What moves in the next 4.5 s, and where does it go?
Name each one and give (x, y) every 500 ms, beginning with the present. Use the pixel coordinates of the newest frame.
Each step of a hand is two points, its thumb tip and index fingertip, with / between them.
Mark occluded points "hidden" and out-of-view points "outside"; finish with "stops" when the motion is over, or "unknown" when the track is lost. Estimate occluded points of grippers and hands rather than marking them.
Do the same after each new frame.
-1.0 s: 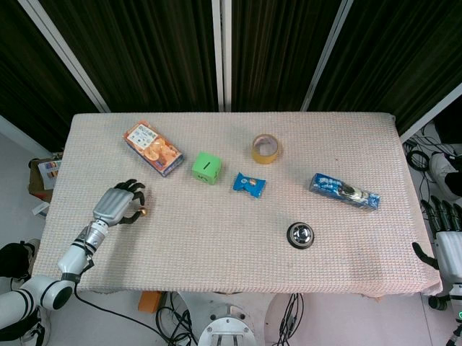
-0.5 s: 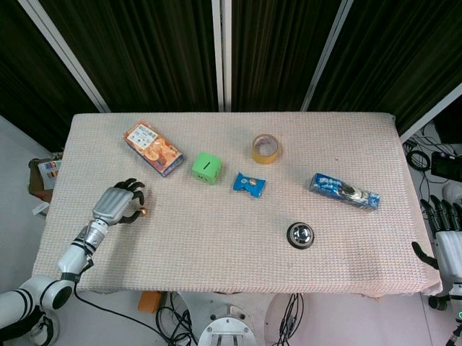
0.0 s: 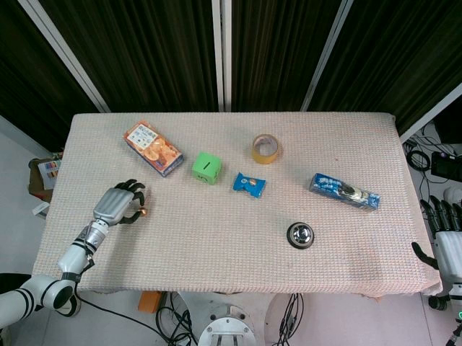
left robot hand: (139, 213)/(142, 205) (141, 213)/(143, 207) (141, 213)/(142, 208) (141, 212)/(142, 208) (140, 212)/(141, 208) (140, 211)/(141, 208) (142, 208)/(142, 204) (134, 204)/(135, 200) (138, 211)/(138, 208) (137, 213)/(138, 210)

